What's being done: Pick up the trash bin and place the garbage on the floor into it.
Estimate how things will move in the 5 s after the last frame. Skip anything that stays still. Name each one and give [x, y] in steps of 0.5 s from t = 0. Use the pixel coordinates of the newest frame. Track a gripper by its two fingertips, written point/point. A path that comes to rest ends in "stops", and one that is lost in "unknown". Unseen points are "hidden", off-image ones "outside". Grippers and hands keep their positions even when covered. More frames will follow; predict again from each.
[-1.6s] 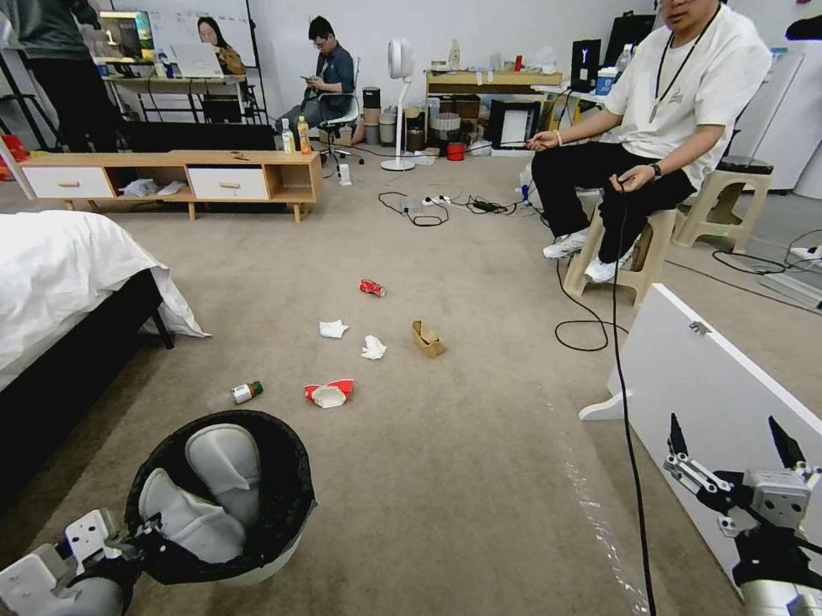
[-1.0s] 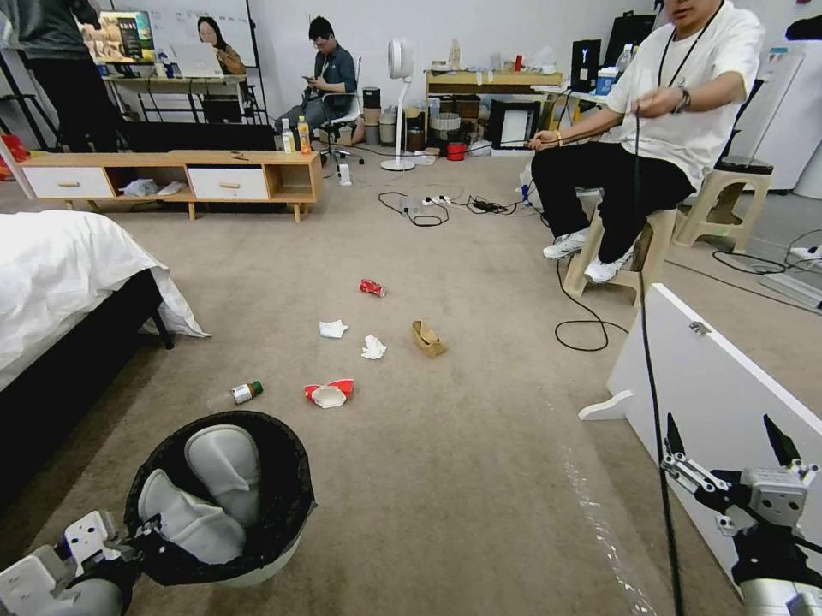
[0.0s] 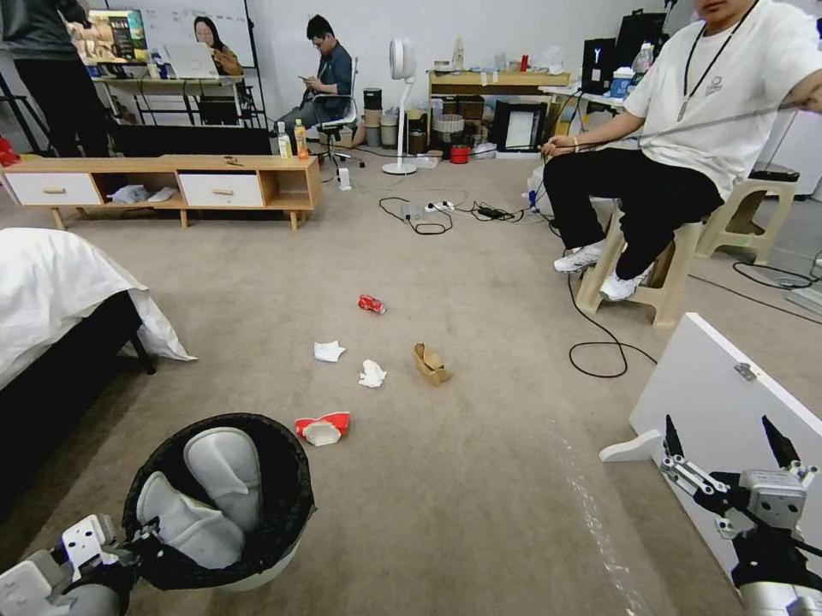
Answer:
crushed red paper cup: [322, 427] [320, 450] [317, 472] [325, 471] [358, 466] [429, 462] [500, 472] [529, 481] [526, 480] [510, 475] [488, 471]

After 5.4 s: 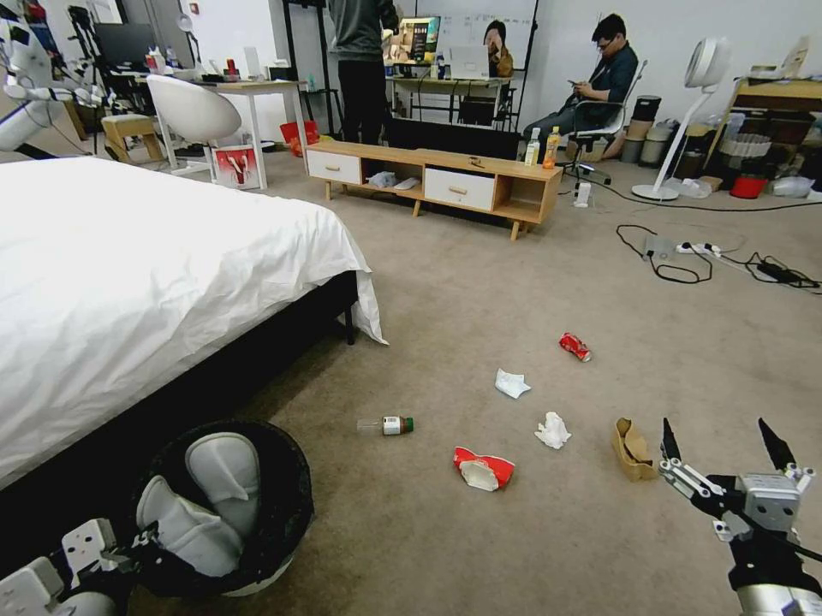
trash bin with black liner: [218, 508] [218, 509] [218, 508] [219, 509] [220, 511] [220, 511] [221, 512] [221, 512] [220, 518] [219, 528] [215, 532]
crushed red paper cup: [483, 470] [484, 476] [491, 509] [491, 509] [491, 511] [491, 518] [491, 520] [493, 526] stops
robot's left gripper: [151, 529]/[153, 527] [151, 530]/[153, 528] [151, 530]/[153, 528] [151, 530]/[154, 529] [152, 532]/[155, 530] [153, 532]/[155, 531] [154, 532]/[157, 531] [155, 532]/[157, 531] [153, 538]/[155, 537] [152, 548]/[154, 546] [143, 558]/[146, 557]
robot's right gripper: [763, 429]/[667, 426] [762, 430]/[666, 428] [763, 428]/[667, 426] [763, 428]/[667, 426] [763, 429]/[667, 426] [764, 427]/[668, 425] [763, 426]/[668, 424] [760, 422]/[665, 422] [716, 411]/[637, 419] [606, 478]/[555, 501] [603, 520]/[559, 549]

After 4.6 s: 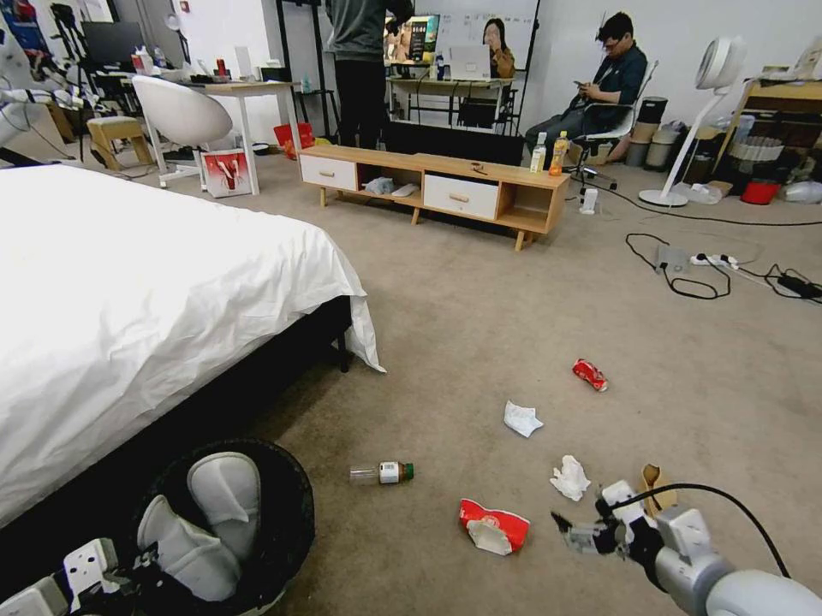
trash bin with black liner: [218, 530] [214, 533] [209, 535] [204, 538] [201, 540] [198, 543] [195, 545] [193, 547] [194, 549] [197, 551] [201, 546]
robot's left gripper: [150, 550]/[152, 549] [142, 559]/[145, 558] [141, 558]/[144, 556] [135, 560]/[137, 558] [130, 562]/[132, 560] [127, 566]/[130, 564] stops
robot's right gripper: [604, 491]/[554, 517] [598, 522]/[555, 552] [568, 523]/[528, 552] [545, 510]/[507, 537] [537, 517]/[501, 543] [526, 516]/[491, 542] [521, 517]/[486, 543] [511, 520]/[477, 545] [510, 527]/[483, 548] [507, 536]/[497, 543] [510, 540]/[510, 540]

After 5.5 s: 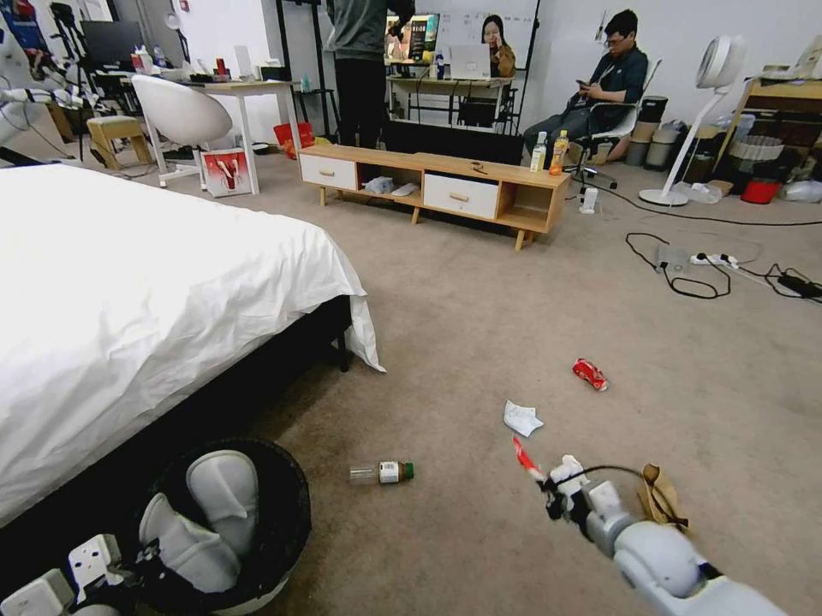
trash bin with black liner: [217, 527] [248, 495] [255, 488] [251, 489] [241, 490] [235, 488] [236, 488] [237, 489] [240, 491] stops
crushed red paper cup: [532, 467] [525, 400] [408, 345] [264, 359] [196, 405] [196, 435] [231, 447] [260, 459] [267, 472] [268, 491] [268, 509]
robot's left gripper: [149, 551]/[151, 549] [183, 515]/[185, 513] [191, 505]/[193, 503] [186, 505]/[188, 504] [171, 506]/[173, 504] [167, 504]/[169, 503] [168, 505]/[171, 504] [172, 506]/[174, 504] [175, 509]/[177, 508] stops
robot's right gripper: [537, 491]/[537, 491] [528, 416]/[528, 416] [400, 353]/[400, 353] [253, 367]/[253, 367] [186, 429]/[186, 429] [192, 458]/[192, 459] [233, 467]/[232, 468] [262, 478]/[262, 478] [272, 480]/[271, 481] [289, 473]/[270, 487] [304, 448]/[257, 481]

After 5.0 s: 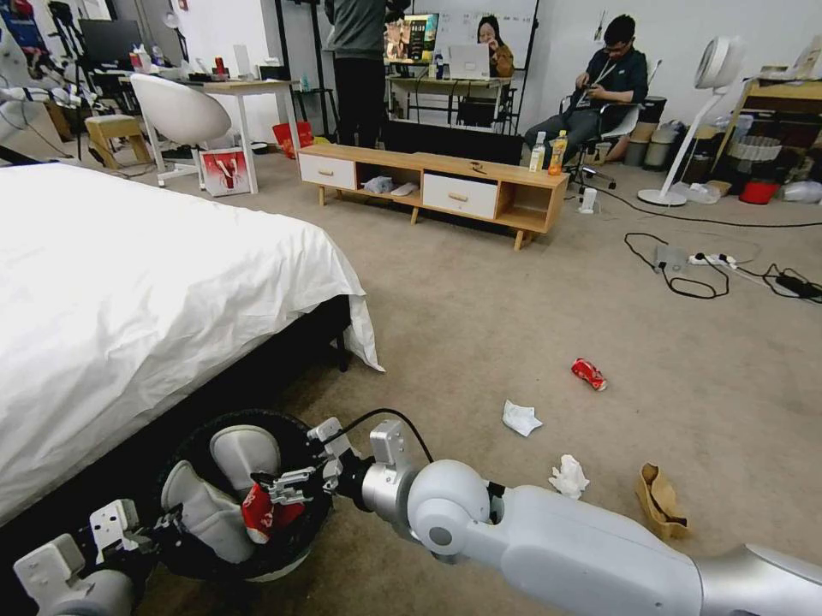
trash bin with black liner: [243, 495] [241, 497] [234, 504] [225, 513] [204, 533] [218, 539] [221, 537] [221, 536] [218, 536] [217, 537] [211, 538]
crushed red paper cup: [268, 509] [268, 509] [262, 514] [254, 524] [235, 544] [249, 552] [252, 549] [252, 548] [250, 548] [248, 549] [243, 550]
robot's left gripper: [176, 511]/[178, 510] [174, 513]/[176, 512] [170, 515]/[172, 513] [162, 523]/[164, 521] [131, 547]/[134, 546] [147, 556]/[150, 555] [156, 553]/[158, 552] [152, 553]/[155, 551] [150, 554]/[152, 553] [148, 554]/[150, 553] [139, 558]/[141, 557]
robot's right gripper: [304, 448]/[257, 481] [304, 407]/[251, 439] [389, 329]/[339, 349] [585, 275]/[526, 295] [671, 269]/[597, 286] [695, 333]/[616, 344] [692, 376]/[612, 381] [695, 390]/[615, 392] [699, 387]/[619, 389] [700, 383]/[621, 388] [691, 383]/[614, 388]

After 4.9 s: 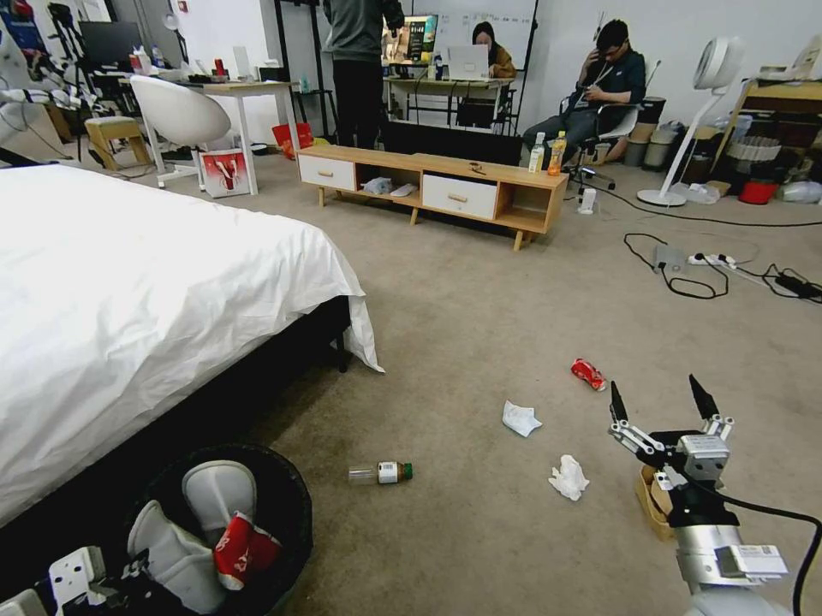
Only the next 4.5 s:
trash bin with black liner: [212, 538] [205, 538] [196, 541] [191, 542] [187, 543] stops
crushed red paper cup: [244, 551] [237, 550] [229, 552] stops
robot's left gripper: [142, 557]/[144, 556] [134, 558]/[137, 557] [121, 564]/[124, 563] [115, 568]/[118, 566] stops
robot's right gripper: [693, 384]/[615, 388] [686, 383]/[609, 388] [681, 383]/[606, 388] [678, 383]/[603, 388] stops

